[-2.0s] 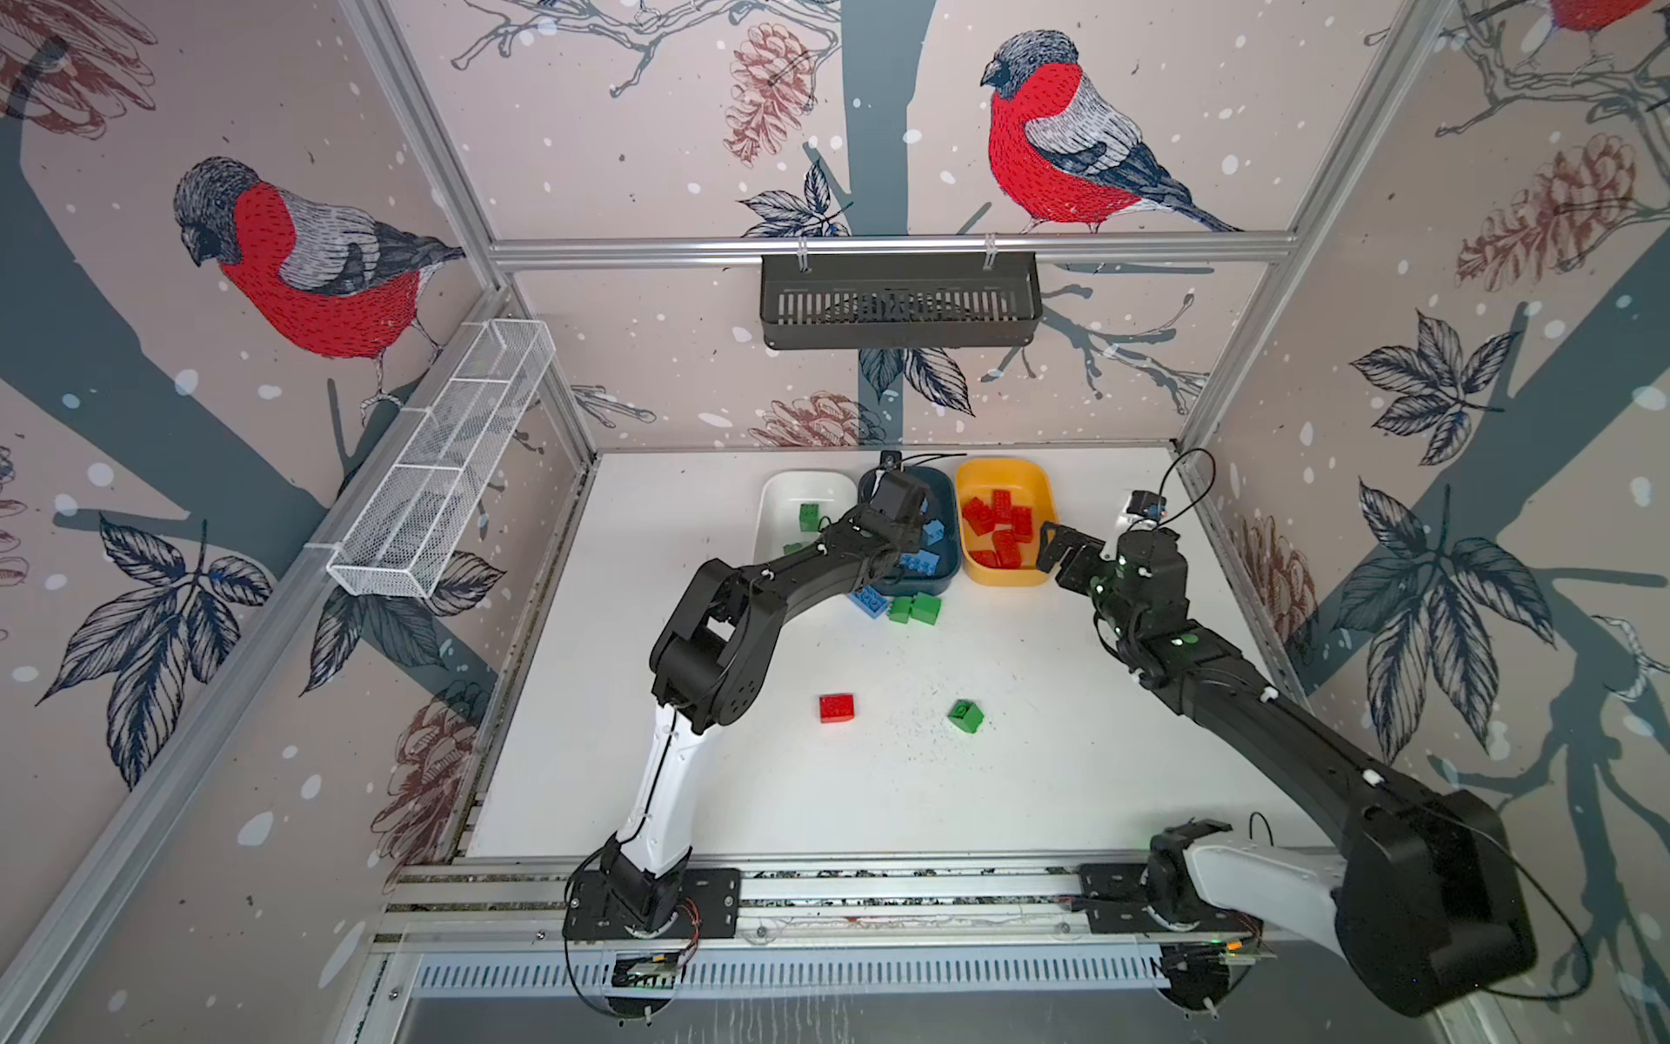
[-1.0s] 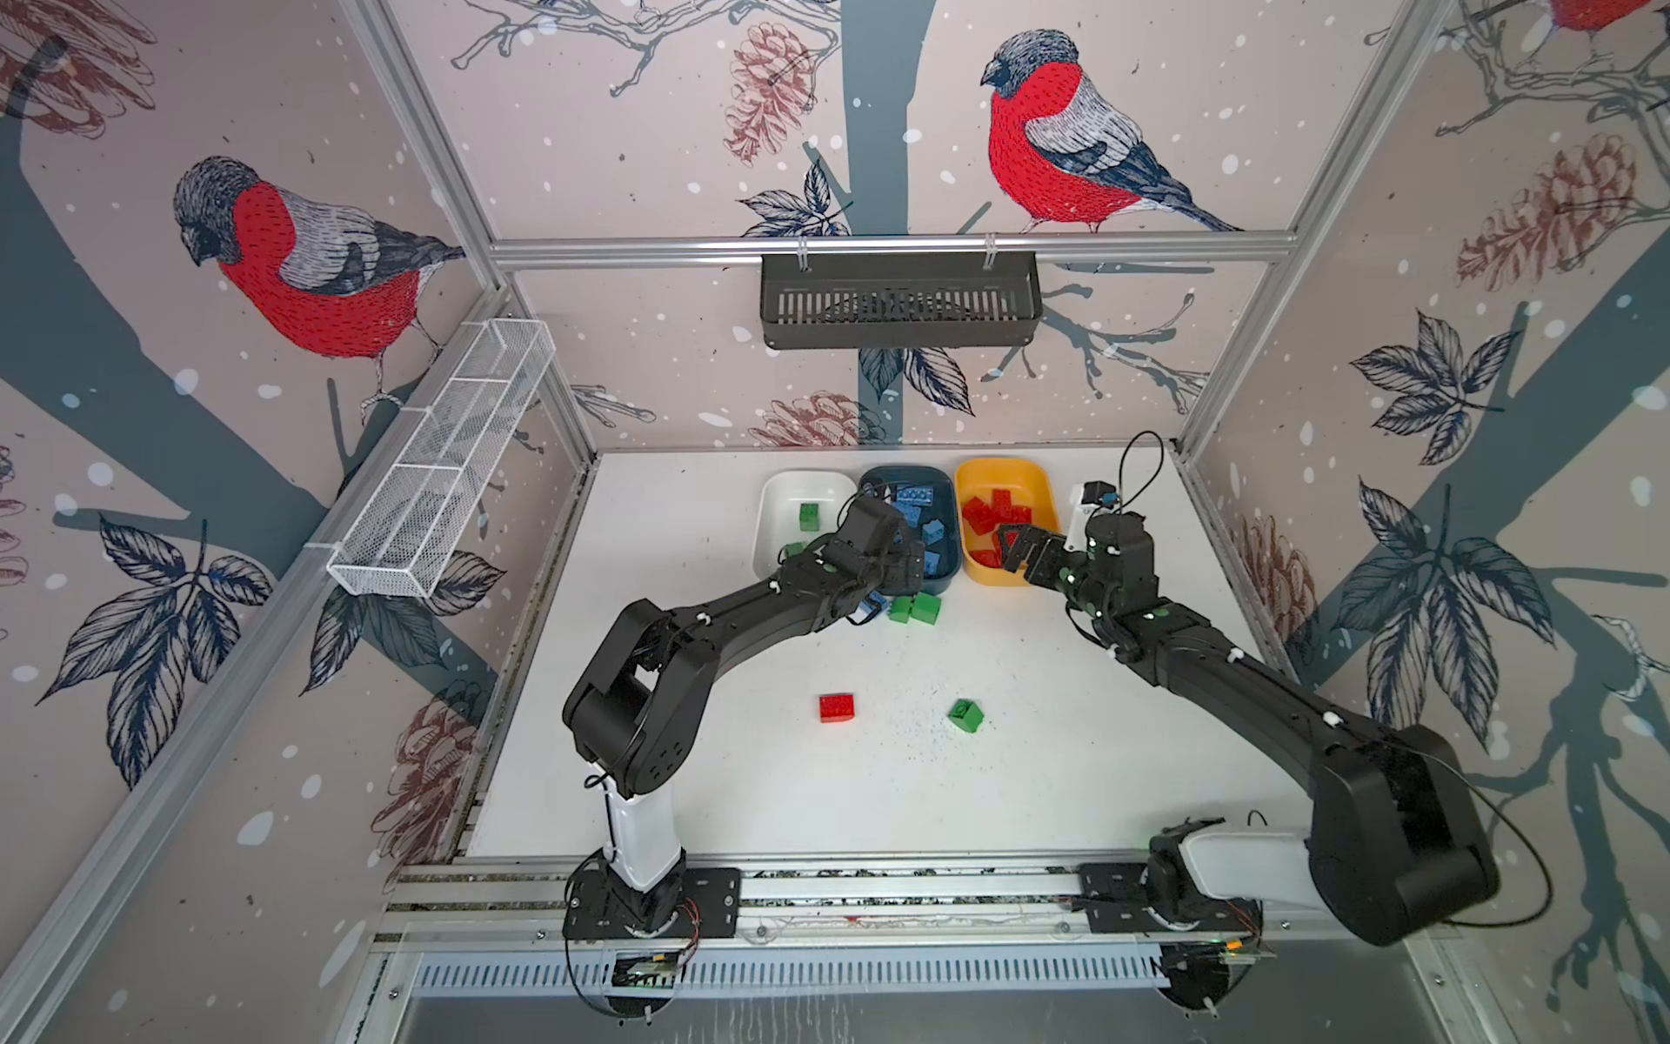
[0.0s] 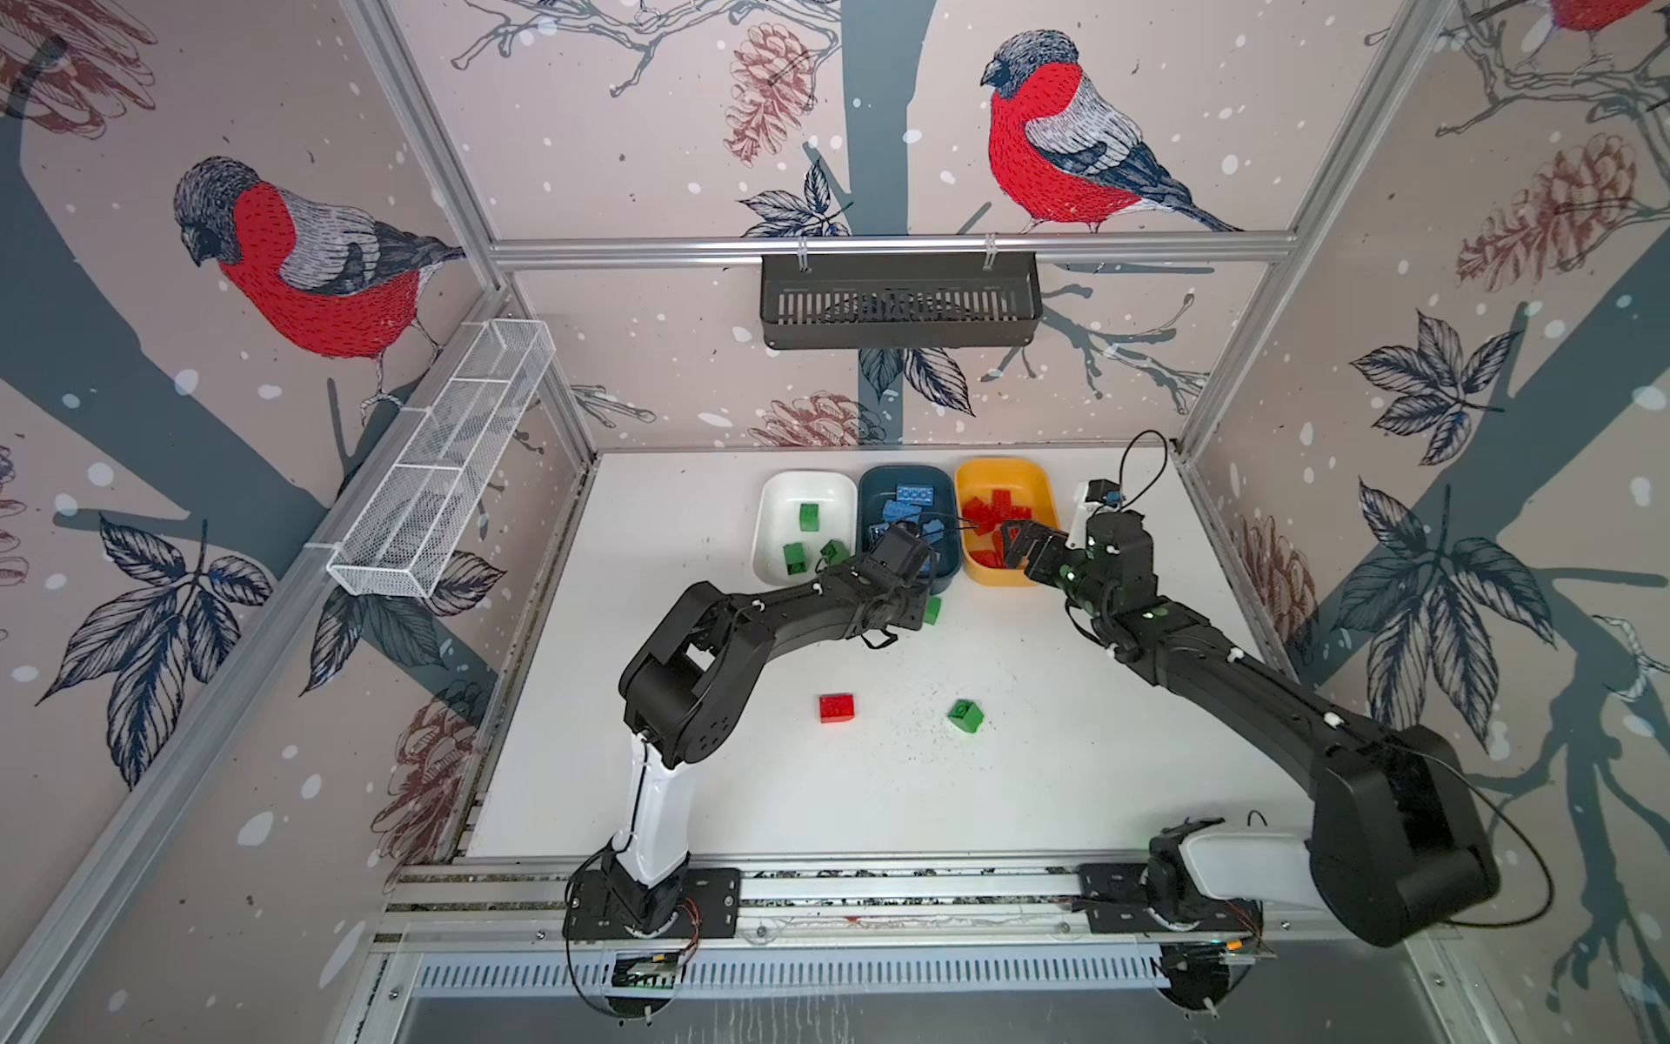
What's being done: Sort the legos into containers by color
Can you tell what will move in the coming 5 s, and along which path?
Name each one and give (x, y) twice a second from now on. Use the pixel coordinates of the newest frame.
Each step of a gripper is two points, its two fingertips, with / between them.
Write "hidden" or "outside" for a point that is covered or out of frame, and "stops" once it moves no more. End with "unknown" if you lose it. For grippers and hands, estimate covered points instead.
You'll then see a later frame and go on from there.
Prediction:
robot's left gripper: (890, 597)/(920, 605) (885, 603)/(914, 609) (879, 613)/(911, 620) (885, 605)/(908, 610) (865, 592)/(885, 595) (808, 539)/(828, 536) (798, 535)/(836, 528) (817, 540)/(852, 532) (819, 535)/(854, 526) (798, 531)/(851, 519) (792, 534)/(846, 521)
robot's right gripper: (1004, 526)/(1053, 542) (1002, 526)/(1051, 542) (997, 525)/(1046, 541) (995, 526)/(1045, 541) (957, 545)/(1008, 550) (917, 603)/(967, 597) (905, 616)/(950, 605) (911, 613)/(940, 603) stops

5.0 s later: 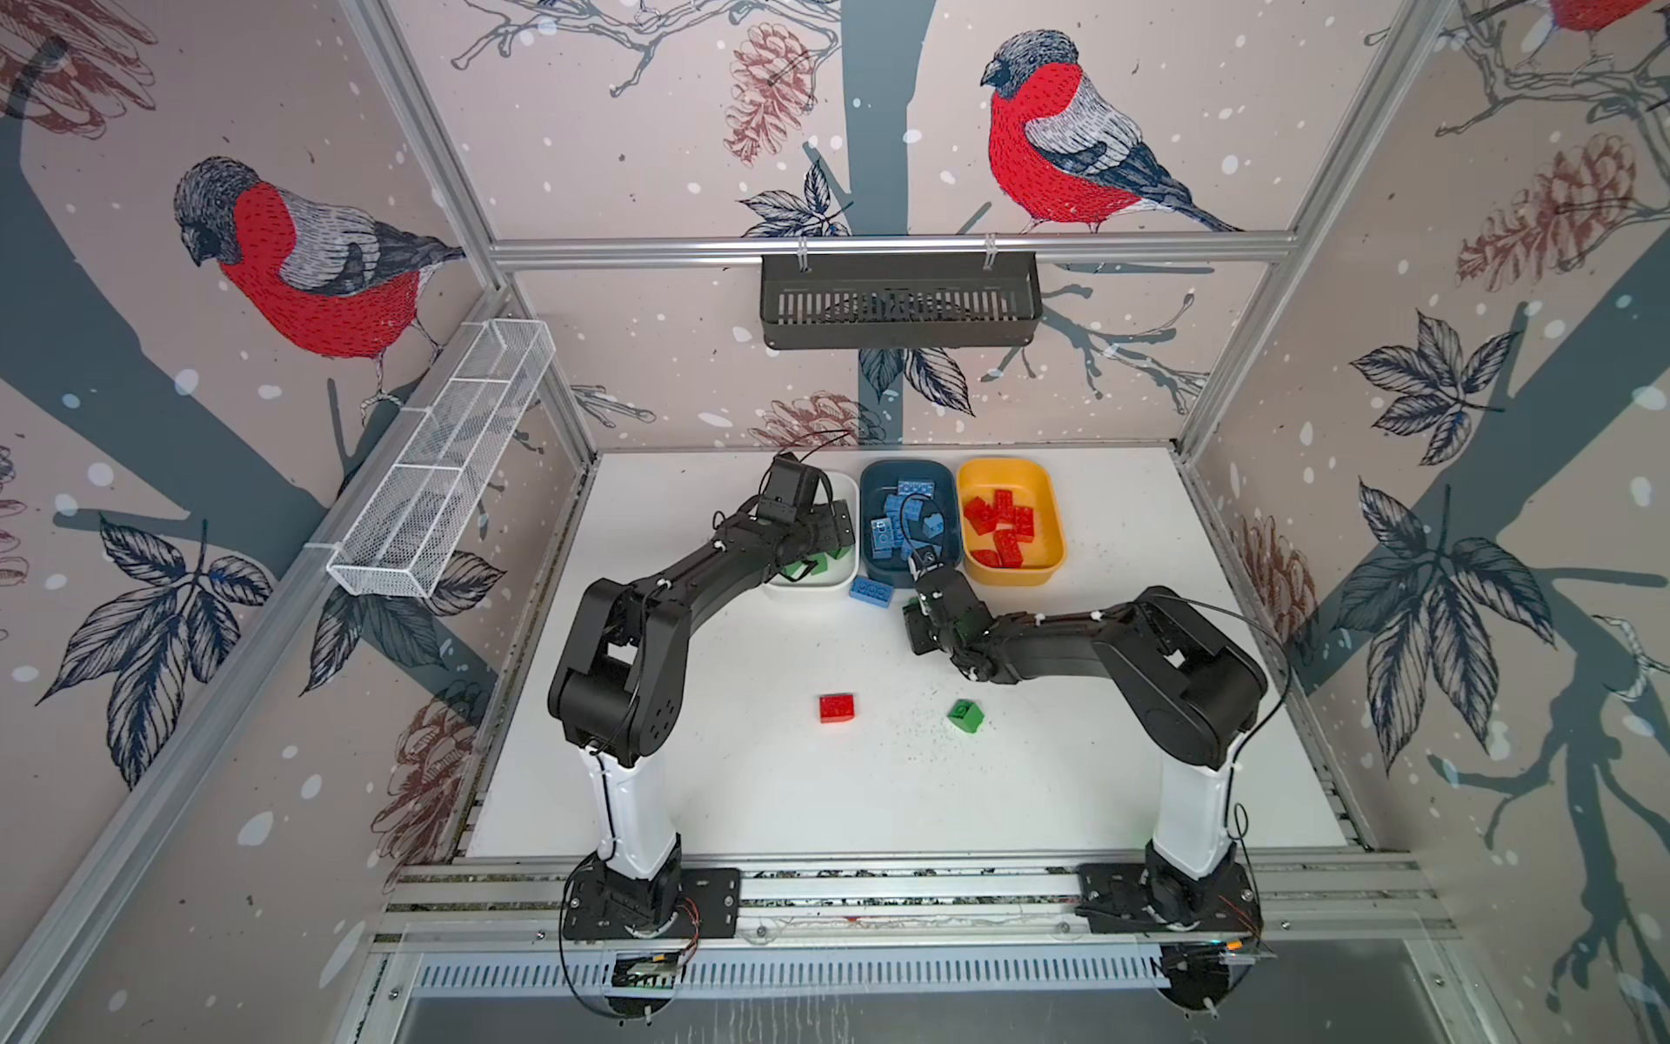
green lego brick: hidden (882, 595) (819, 540) (837, 543) (838, 543) (838, 535) (838, 532) (838, 532) hidden hidden hidden
blue lego brick: (872, 592) (872, 592) (872, 592) (872, 592) (874, 592) hidden hidden hidden hidden hidden (900, 559)
robot's left gripper: (792, 534)/(846, 521) (761, 537)/(818, 522) (721, 586)/(780, 565) (800, 616)/(857, 613) (837, 606)/(887, 614) (842, 598)/(891, 607) (851, 593)/(894, 603) (848, 602)/(885, 611) (866, 546)/(905, 552) (880, 510)/(924, 514) (860, 513)/(916, 515)
robot's right gripper: (907, 612)/(931, 604) (873, 597)/(889, 588) (807, 531)/(834, 517) (851, 543)/(904, 524) (952, 521)/(1009, 527) (964, 518)/(1023, 527) (965, 523)/(1024, 532) (964, 531)/(1023, 539) (951, 589)/(1005, 590) (931, 667)/(978, 661) (930, 720)/(972, 707)

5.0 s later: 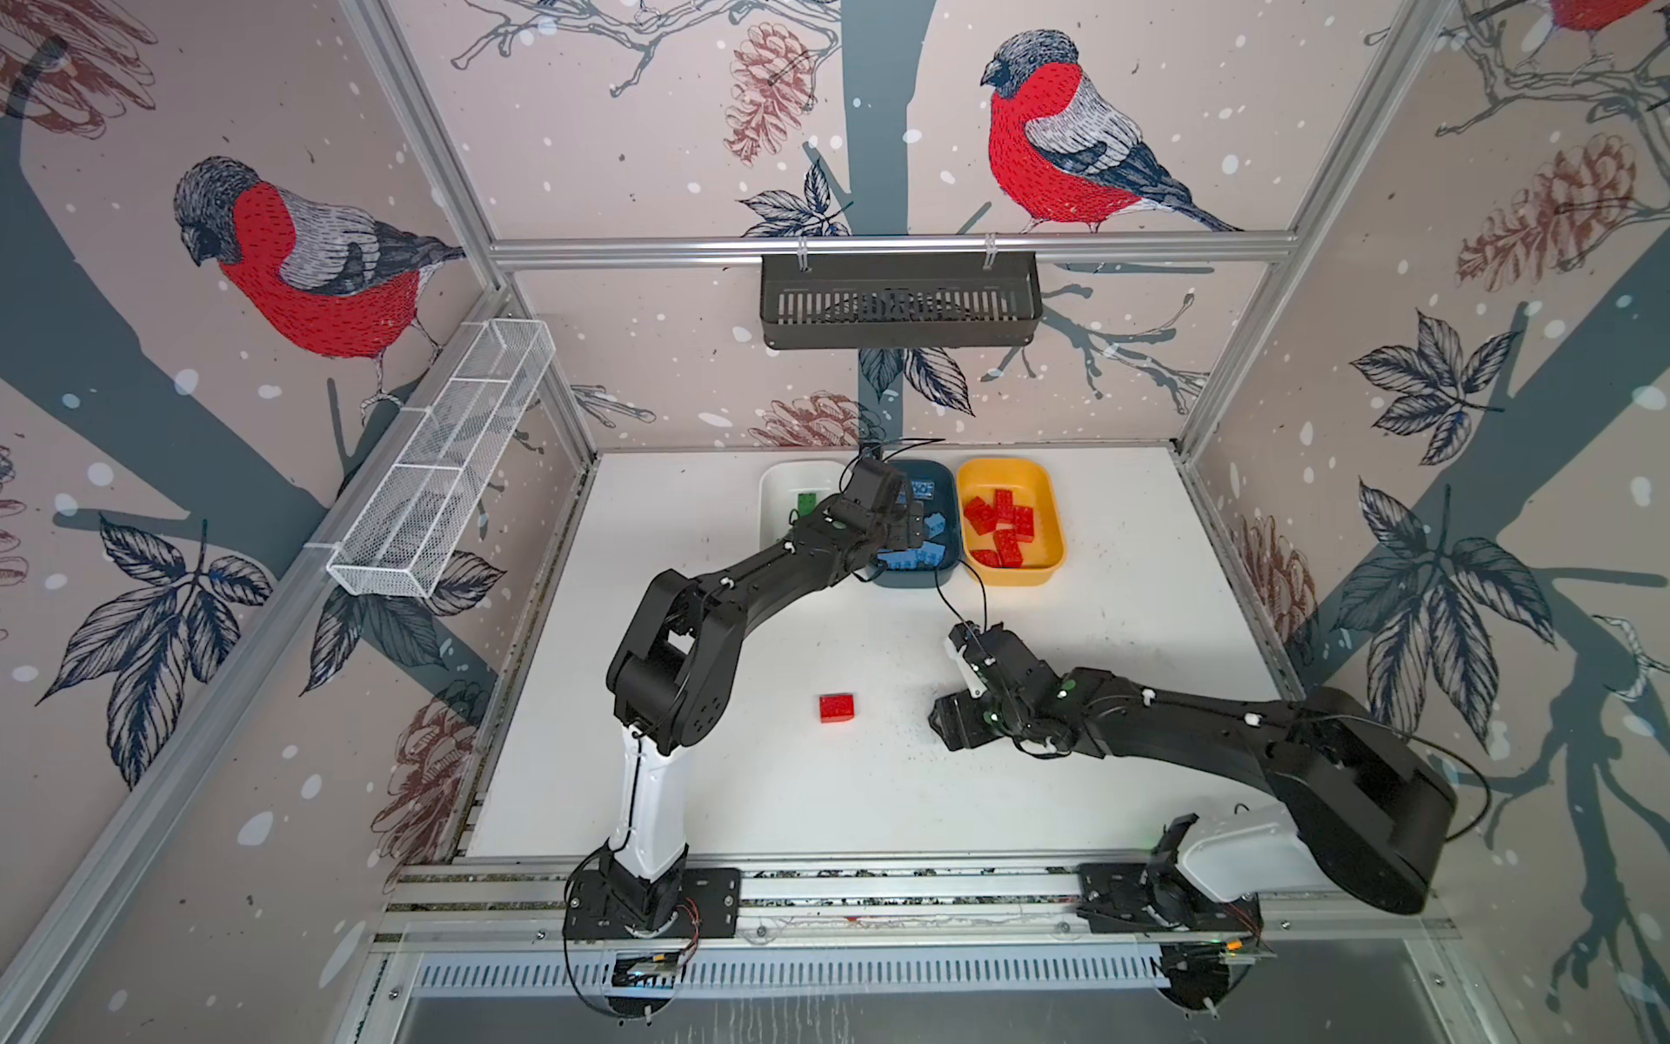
green lego brick: hidden hidden hidden (947, 715) hidden hidden hidden (819, 543) stops
red lego brick: (835, 707) (835, 707) (835, 707) (835, 707) (835, 707) (835, 707) (835, 707) (835, 707) (835, 707) (835, 709) (857, 671)
robot's left gripper: (858, 514)/(915, 515) (840, 521)/(897, 519) (802, 524)/(860, 517) (745, 539)/(804, 522) (738, 550)/(797, 532) (739, 551)/(797, 533) (739, 552)/(797, 533) (708, 563)/(765, 539) (689, 579)/(745, 550) stops
robot's right gripper: (930, 722)/(971, 709) (929, 726)/(962, 713) (931, 707)/(951, 699) (865, 631)/(888, 621) (915, 718)/(952, 700) (925, 726)/(949, 712) (911, 688)/(927, 679) (818, 563)/(835, 556) (806, 629)/(839, 594) (828, 739)/(842, 692) (848, 705)/(855, 687)

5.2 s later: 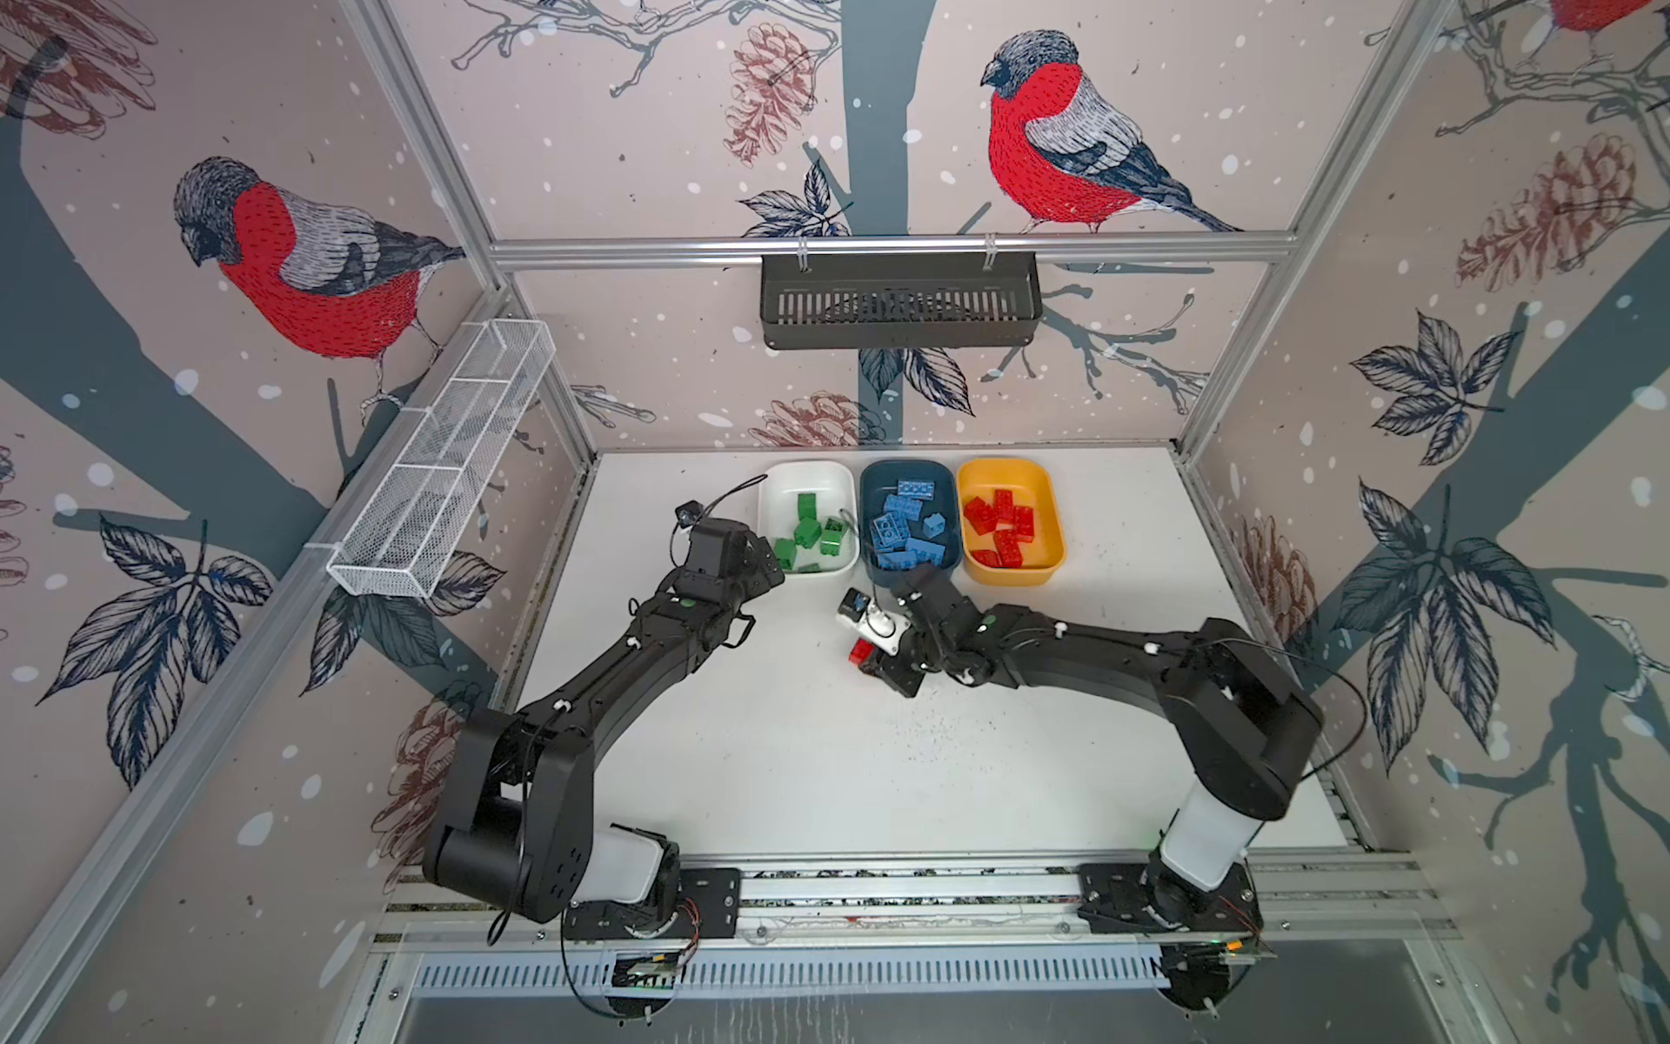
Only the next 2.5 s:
red lego brick: (866, 655) (991, 528) stops
robot's left gripper: (710, 578)/(766, 553) (825, 549)/(875, 549) (745, 533)/(805, 526) (626, 606)/(688, 589) stops
robot's right gripper: (863, 667)/(872, 651) (986, 528)/(1002, 526) (1038, 512)/(1097, 519) (1124, 588)/(1186, 607) (1097, 578)/(1160, 584) (1097, 574)/(1160, 580)

